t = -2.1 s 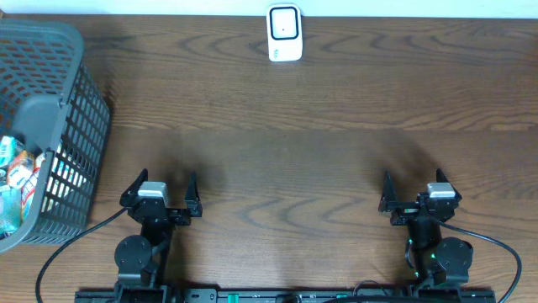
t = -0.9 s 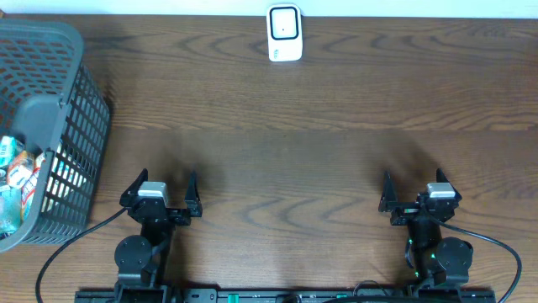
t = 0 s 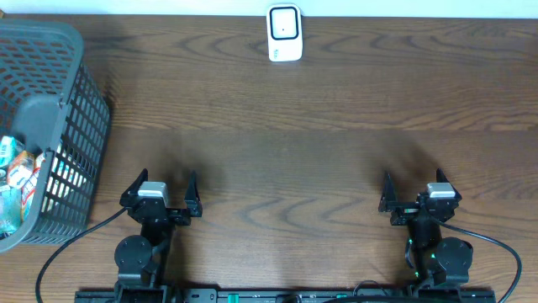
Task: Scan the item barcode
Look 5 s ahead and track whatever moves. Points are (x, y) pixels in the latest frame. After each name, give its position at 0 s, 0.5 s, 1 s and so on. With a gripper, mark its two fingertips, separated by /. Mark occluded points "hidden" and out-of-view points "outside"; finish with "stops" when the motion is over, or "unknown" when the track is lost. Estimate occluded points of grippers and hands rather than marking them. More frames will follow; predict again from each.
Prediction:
left gripper: (145, 169)/(193, 172) (160, 163)/(205, 173) (144, 152)/(195, 175) (94, 87)/(161, 102) (46, 33)/(119, 33) outside (0, 105)/(25, 114) (7, 119)/(35, 127) (10, 132)/(40, 137) (9, 142)/(38, 146) (9, 152)/(34, 156)

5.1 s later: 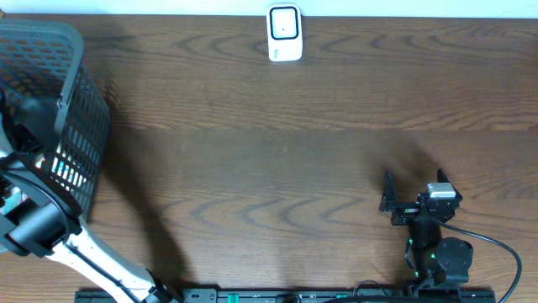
small orange tissue pack: hidden hidden hidden (2, 71) (141, 80) (281, 89) (291, 102) (300, 115) (304, 120) stops
left gripper: (8, 153)/(34, 157) (8, 141)/(27, 148) (4, 103)/(16, 116) (0, 66)/(5, 84) (135, 75)/(148, 88) (271, 84)/(291, 91) (188, 58)/(224, 67) (105, 32)/(157, 43) (29, 84)/(65, 97) (5, 140)/(30, 149) (14, 154)/(38, 160)

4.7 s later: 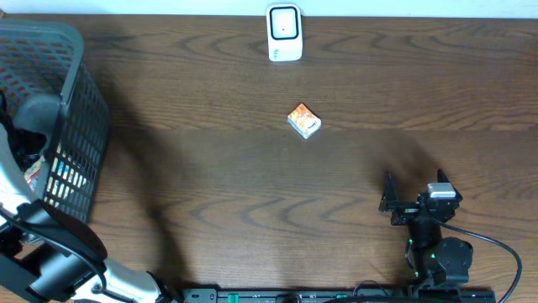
white snack bag with red label: (46, 181) (47, 181) (48, 181) (43, 169) (29, 139) (15, 109) (85, 104) (176, 106) (266, 109) (269, 117) (271, 124)
left gripper: (8, 150)/(35, 156) (18, 157)/(40, 162) (28, 164)/(46, 169) (29, 159)/(44, 163) (16, 137)/(31, 141) (4, 114)/(18, 118) (77, 110)/(88, 115) (170, 111)/(180, 117) (264, 111)/(272, 120) (240, 88)/(256, 97) (196, 75)/(221, 86)

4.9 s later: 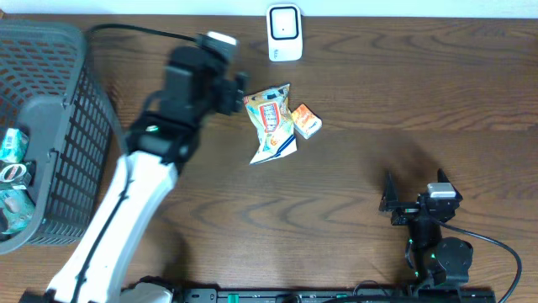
light teal wipes packet: (16, 210) hidden hidden hidden hidden hidden hidden hidden hidden (113, 32) (211, 62)
left gripper: (220, 69)/(244, 79) (100, 101)/(131, 115) (4, 131)/(39, 148) (2, 153)/(35, 168) (4, 172)/(37, 181) (3, 189)/(33, 196) (3, 202)/(27, 207) (5, 205)/(22, 209) outside (106, 39)/(123, 39) (205, 65)/(218, 70)

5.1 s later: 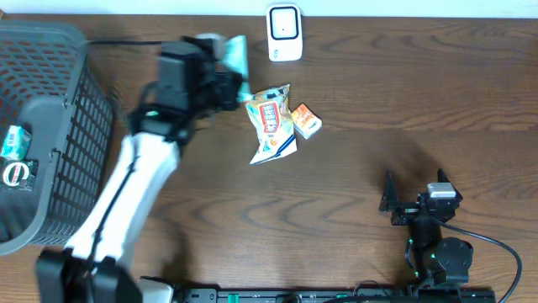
light teal wipes packet: (235, 69) (297, 82) (326, 100) (329, 108) stops
left gripper: (230, 72)/(241, 77) (292, 85)/(302, 92) (320, 95)/(334, 105) (305, 71)/(325, 81) (127, 52)/(166, 63) (0, 97)/(29, 109) (4, 109)/(38, 130) (4, 122)/(38, 130) (5, 133)/(29, 140) (4, 121)/(21, 128) (1, 98)/(10, 106)

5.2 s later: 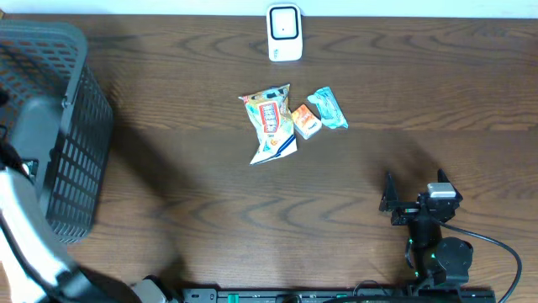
small teal tissue pack: hidden (116, 17) (279, 74) (298, 87) (302, 88) (297, 88) stops
left gripper: (0, 88)/(5, 98) (94, 27)/(114, 25) (267, 72)/(278, 80) (288, 82)/(299, 93) (287, 72)/(311, 85) (222, 44)/(247, 55) (57, 54)/(104, 59) (30, 95)/(70, 102) (2, 136)/(36, 144) (2, 150)/(35, 158) (4, 164)/(34, 170)

